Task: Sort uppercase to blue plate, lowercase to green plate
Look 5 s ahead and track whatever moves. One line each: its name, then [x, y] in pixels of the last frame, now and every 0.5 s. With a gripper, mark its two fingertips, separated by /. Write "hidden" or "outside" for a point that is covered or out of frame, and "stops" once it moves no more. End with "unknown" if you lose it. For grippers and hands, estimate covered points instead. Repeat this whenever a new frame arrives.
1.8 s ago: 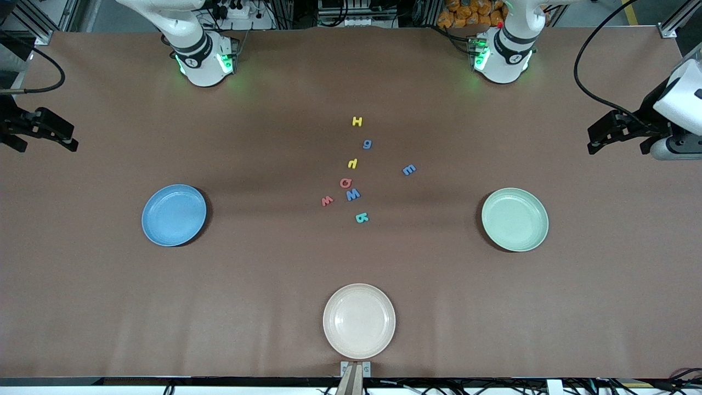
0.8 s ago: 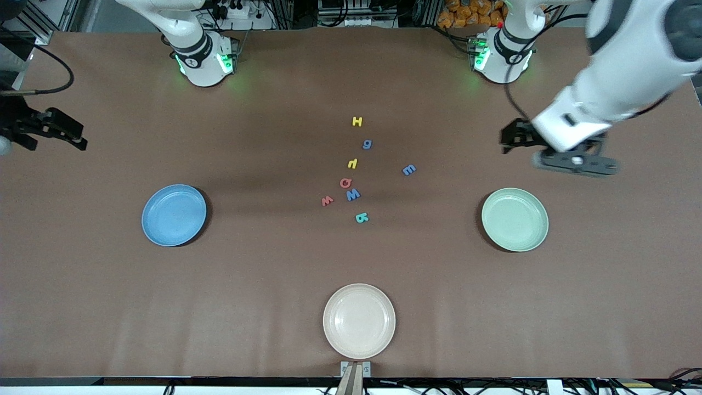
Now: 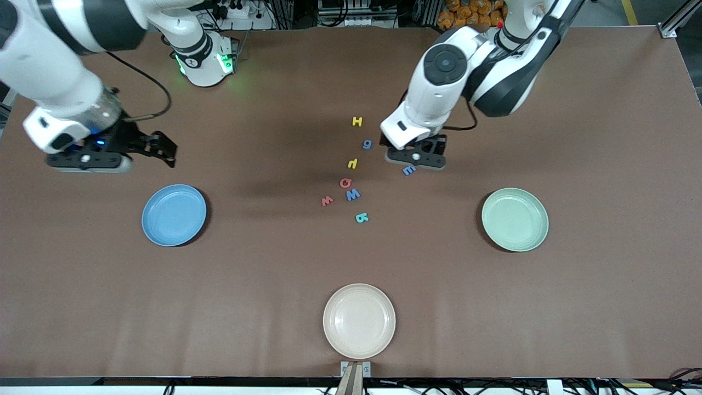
robot's left gripper: [389, 152]/[423, 157] [358, 151]/[387, 157] [345, 156]/[370, 161] [344, 162]/[366, 166] [343, 161]/[364, 163] [340, 161]/[360, 164] [344, 162]/[357, 164] [354, 176]/[362, 176] [418, 208]/[427, 208] [508, 221]/[518, 222] [540, 221]/[550, 222]
robot's right gripper: [134, 164]/[174, 164] [198, 166]/[232, 167] [225, 157]/[257, 157] [228, 159]/[260, 159] [233, 159]/[264, 157] [241, 156]/[271, 151] [253, 155]/[281, 149] [253, 155]/[280, 148] [265, 146]/[294, 141] [298, 131]/[326, 131] [326, 128]/[353, 130]

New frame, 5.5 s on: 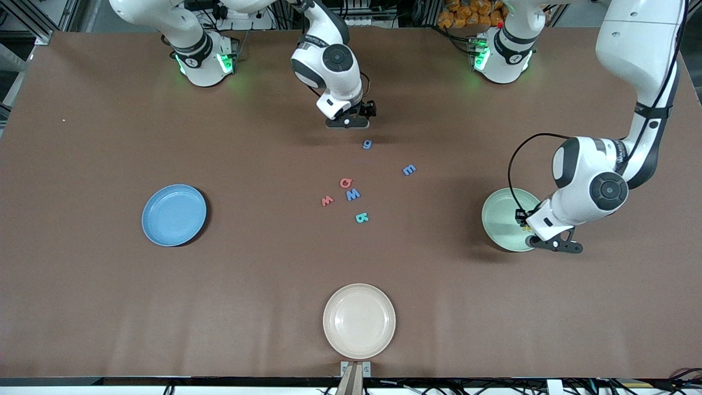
robot's left gripper: [523, 225]/[531, 226] [495, 224]/[522, 224] [447, 208]/[477, 206] [421, 192]/[449, 182] [413, 183]/[437, 169] [404, 183]/[426, 169] [401, 176]/[422, 163] [402, 175]/[421, 163] [402, 175]/[414, 168] [408, 181]/[417, 176] [454, 208]/[465, 204]
robot's right gripper: [341, 119]/[366, 119] [345, 119]/[369, 118] [347, 123]/[365, 122] [350, 124]/[362, 123] [353, 124]/[362, 123] [352, 127]/[361, 127] [324, 156]/[334, 156] [260, 192]/[270, 189] [195, 210]/[205, 206] [176, 210]/[185, 205] [180, 210]/[191, 205]

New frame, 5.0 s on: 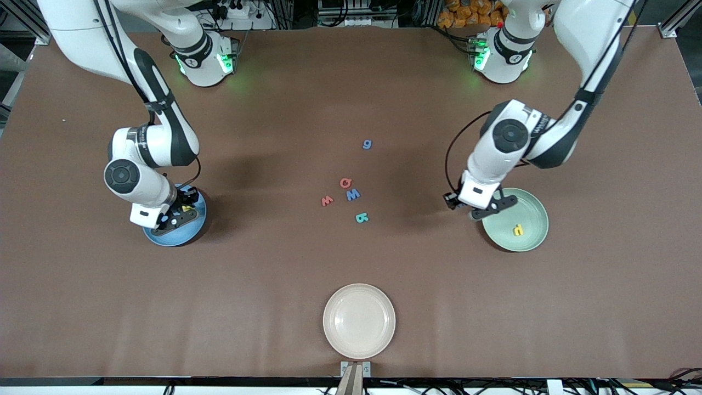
robot's left gripper: [452, 208]/[464, 203] [500, 215]/[513, 213] [510, 216]/[536, 214] [514, 210]/[549, 207] [525, 200]/[564, 196] [527, 198]/[567, 194] [523, 195]/[564, 191] stops
robot's right gripper: [180, 210]/[191, 205] [186, 206]/[207, 198] [231, 192]/[254, 188] [280, 177]/[303, 177] [318, 172]/[339, 175] [328, 177]/[347, 180] [332, 179]/[350, 183] [334, 179]/[351, 184] stops

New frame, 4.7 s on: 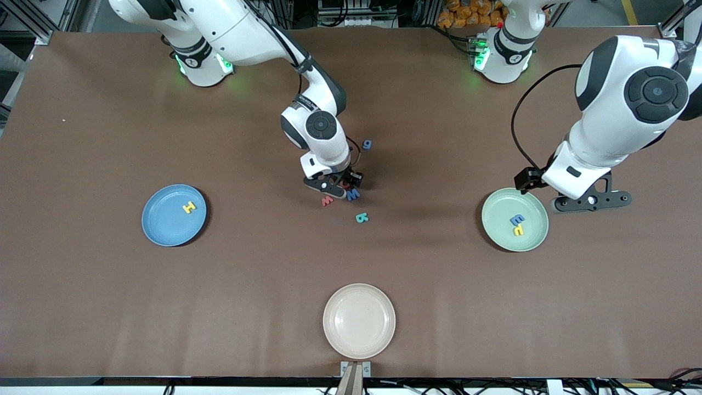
robot's left gripper: [524, 192]/[564, 188] [524, 192]/[564, 187] [524, 191]/[564, 187] [524, 191]/[564, 186] [519, 189]/[559, 185] [466, 184]/[503, 180] [389, 189]/[423, 186] [346, 189]/[377, 184] [329, 201]/[359, 196] [322, 200]/[350, 201] [324, 194]/[346, 212]
robot's right gripper: [337, 180]/[352, 186] [340, 181]/[351, 185] [341, 181]/[351, 185] [341, 184]/[350, 187] [312, 196]/[323, 198] [257, 207]/[269, 206] [189, 223]/[201, 219] [156, 233]/[167, 227] [155, 231]/[174, 221] [165, 226]/[187, 216] [200, 216]/[222, 210]

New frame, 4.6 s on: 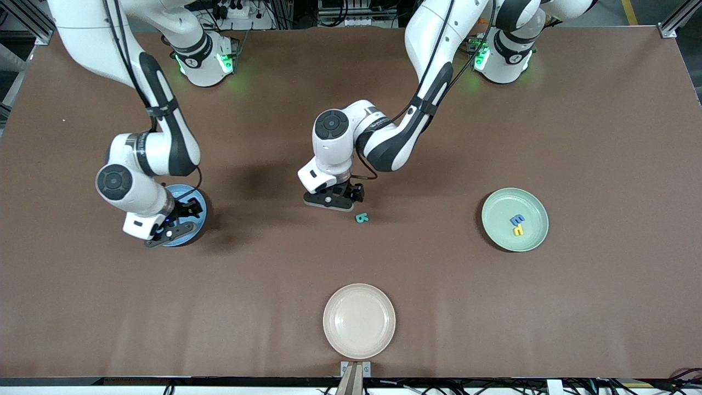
robot's left gripper: [322, 198]/[350, 204] [324, 196]/[344, 215] [321, 204]/[336, 223] [316, 199]/[329, 218] [315, 200]/[328, 218] [315, 200]/[328, 218] [315, 201]/[327, 218] [315, 201]/[327, 218] [313, 196]/[325, 213] stops
robot's right gripper: [174, 225]/[197, 215] [205, 213]/[228, 209] stops

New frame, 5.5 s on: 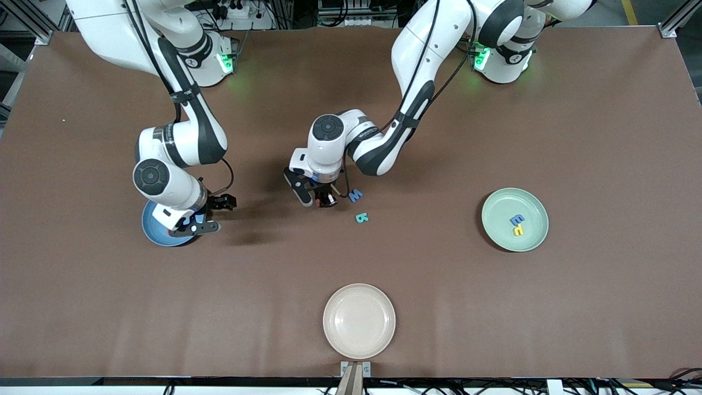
robot's left gripper: [317, 199]/[321, 205] [349, 197]/[354, 203] [442, 208]/[451, 213] [492, 218]/[501, 221] [500, 220]/[508, 221] [499, 219]/[521, 223] [489, 206]/[521, 211] [434, 182]/[466, 183] [404, 163]/[435, 162] [384, 153]/[415, 152] [375, 148]/[405, 148]
robot's right gripper: [200, 211]/[230, 207] [201, 211]/[231, 207] [252, 196]/[281, 198] [309, 181]/[333, 194] [334, 186]/[351, 205] [341, 186]/[355, 206] [346, 185]/[359, 203] [349, 184]/[359, 200] stops

